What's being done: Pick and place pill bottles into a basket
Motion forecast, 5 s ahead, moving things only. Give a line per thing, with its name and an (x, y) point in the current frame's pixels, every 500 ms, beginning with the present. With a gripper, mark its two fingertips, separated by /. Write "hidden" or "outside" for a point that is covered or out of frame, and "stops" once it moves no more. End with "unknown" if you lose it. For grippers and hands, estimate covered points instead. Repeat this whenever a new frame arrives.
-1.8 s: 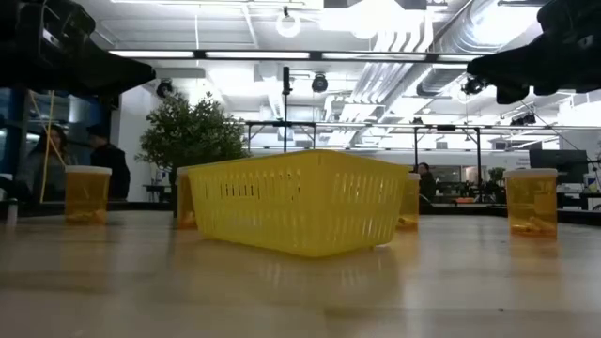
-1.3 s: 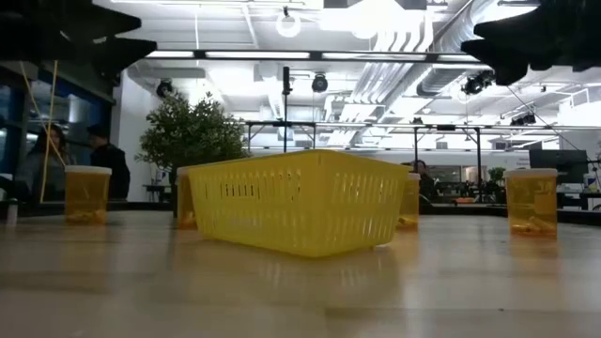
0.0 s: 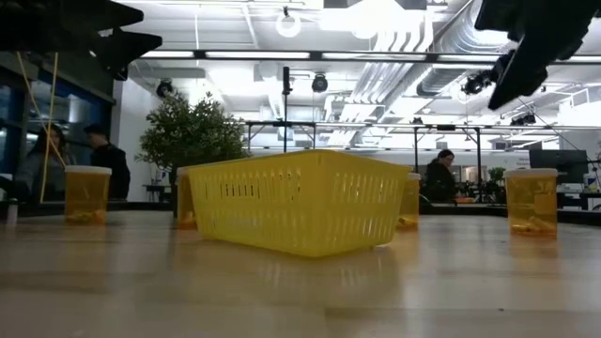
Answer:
amber pill bottle with white cap: (532, 203) (532, 203) (532, 203) (532, 203) (532, 203) (533, 203) (535, 203) (535, 203) (535, 203) (502, 165) (442, 105)
robot's right gripper: (502, 92)/(491, 109) (500, 112)/(491, 127) (497, 147)/(499, 160) (506, 149)/(503, 161) (535, 150)/(511, 157) (535, 171)/(507, 173) (547, 196)/(515, 191) (548, 198)/(519, 194) (546, 198)/(521, 194) (506, 156)/(484, 159) (431, 54)/(410, 71)

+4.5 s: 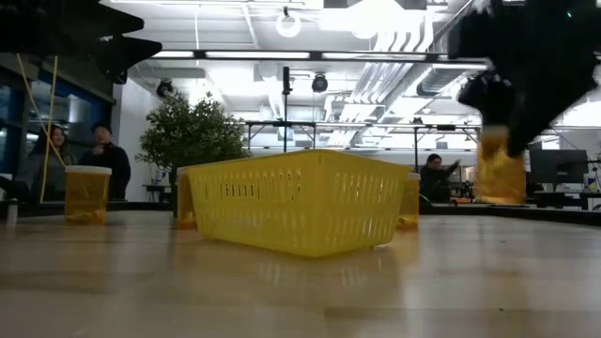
amber pill bottle with white cap: (502, 165) (442, 105) (382, 45) (368, 76) (353, 108) (346, 135) (349, 151) (351, 159) (352, 163) (352, 172) (347, 194)
robot's right gripper: (506, 156)/(484, 159) (431, 54)/(410, 71) (392, 34)/(368, 53) (359, 52)/(336, 66) (354, 103)/(329, 112) (361, 118)/(333, 127) (362, 150)/(334, 155) (364, 149)/(335, 154) stops

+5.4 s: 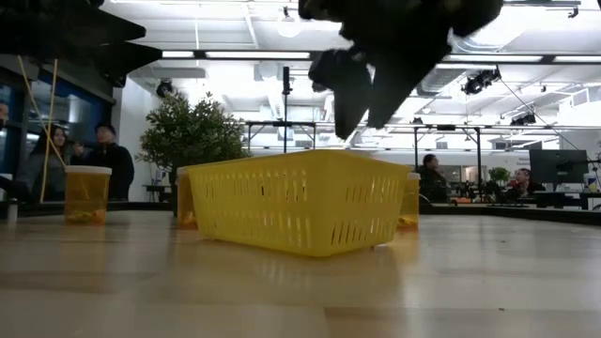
robot's left gripper: (162, 55)/(144, 31) (162, 56)/(144, 32) (162, 56)/(144, 32) (162, 55)/(144, 32) (162, 56)/(144, 32) (163, 62)/(148, 39) stops
robot's right gripper: (372, 127)/(343, 138) (428, 93)/(403, 112) (514, 38)/(479, 65) (596, 8)/(557, 30) outside outside outside outside outside outside outside

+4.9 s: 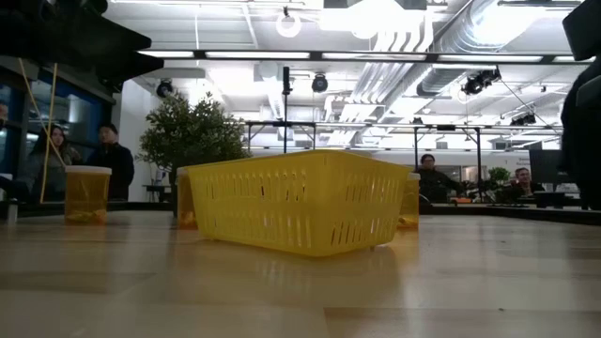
amber pill bottle with white cap: hidden hidden hidden hidden (380, 50) (334, 38) (300, 88) (287, 116) (281, 135) (282, 156) (284, 172)
robot's left gripper: (163, 64)/(150, 42) (163, 64)/(150, 42) (163, 64)/(150, 42) (163, 65)/(150, 43) (163, 68)/(150, 43) (164, 55)/(152, 25) (164, 58)/(152, 29) (164, 60)/(151, 32) stops
robot's right gripper: outside outside outside (518, 58)/(475, 91) (392, 32)/(370, 57) (347, 24)/(327, 44) (312, 80)/(296, 89) (297, 102)/(279, 113) (298, 132)/(278, 139) (293, 147)/(273, 153) (300, 156)/(279, 161)

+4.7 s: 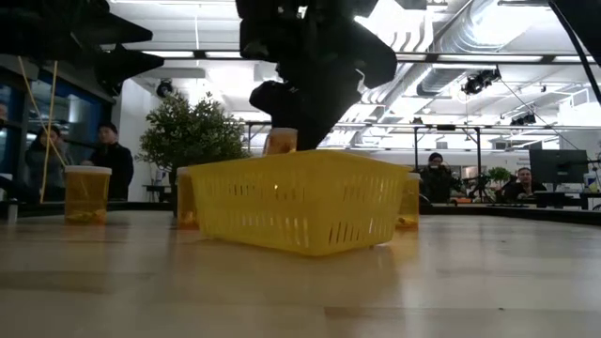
amber pill bottle with white cap: (284, 166) (284, 176) (285, 186) (285, 194) stops
amber pill bottle with white cap: (402, 201) (402, 201) (402, 201) (402, 201) (402, 201) (402, 201) (402, 201) (402, 201) (402, 201) (402, 201) (393, 181)
robot's right gripper: (300, 155)/(279, 160) (300, 158)/(278, 162) (296, 145)/(276, 149) (360, 88)/(343, 108) (387, 38)/(370, 57) (402, 108)/(394, 114) (405, 140)/(396, 146) (402, 175)/(393, 179) (401, 187)/(391, 187) stops

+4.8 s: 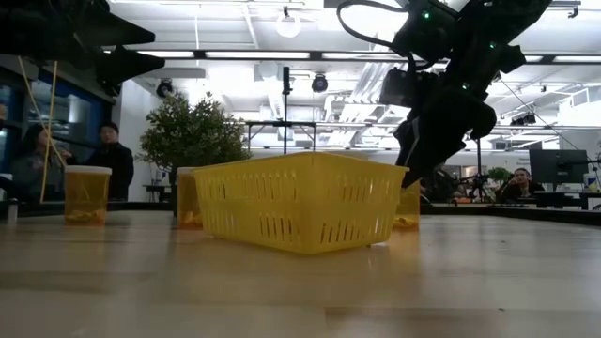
amber pill bottle with white cap: (403, 201) (377, 152) (352, 103) (320, 84) (279, 108) (255, 130) (249, 154) (249, 169) (244, 189) stops
robot's right gripper: (399, 186)/(392, 187) (400, 173)/(393, 176) (365, 76)/(353, 93) (314, 49)/(296, 70) (278, 88)/(259, 100) (262, 105)/(245, 112) (256, 133)/(240, 136) (253, 133)/(236, 137) (246, 107)/(233, 112) (321, 82)/(312, 92) (329, 107)/(327, 114)

